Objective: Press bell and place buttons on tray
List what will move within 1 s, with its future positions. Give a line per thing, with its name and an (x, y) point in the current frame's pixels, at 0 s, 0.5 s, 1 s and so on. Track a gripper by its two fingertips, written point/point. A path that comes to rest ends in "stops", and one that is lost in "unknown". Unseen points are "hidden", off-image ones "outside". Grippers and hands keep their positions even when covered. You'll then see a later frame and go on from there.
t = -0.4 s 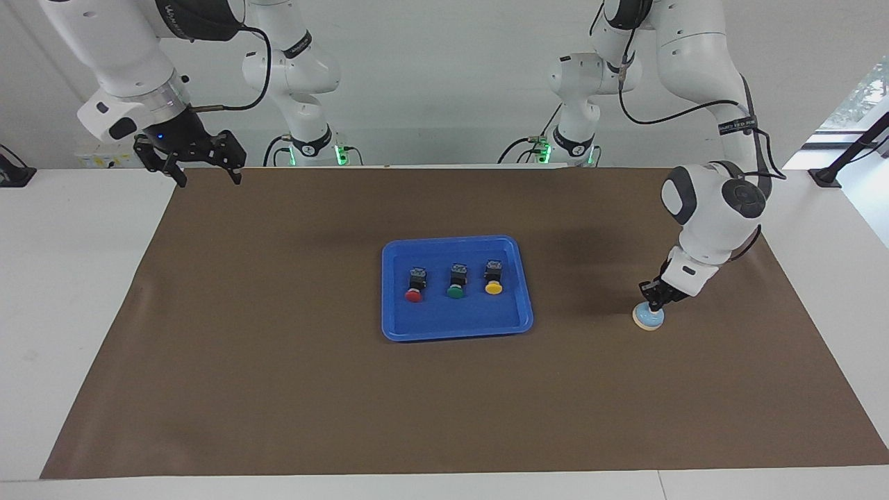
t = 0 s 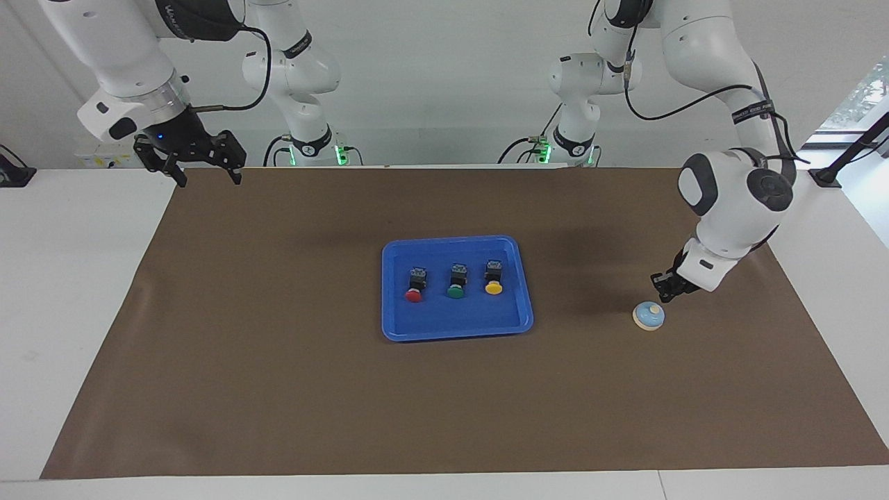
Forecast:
robot's left gripper: (669, 296)/(669, 296) (703, 212)/(709, 211) (684, 186)/(727, 182)

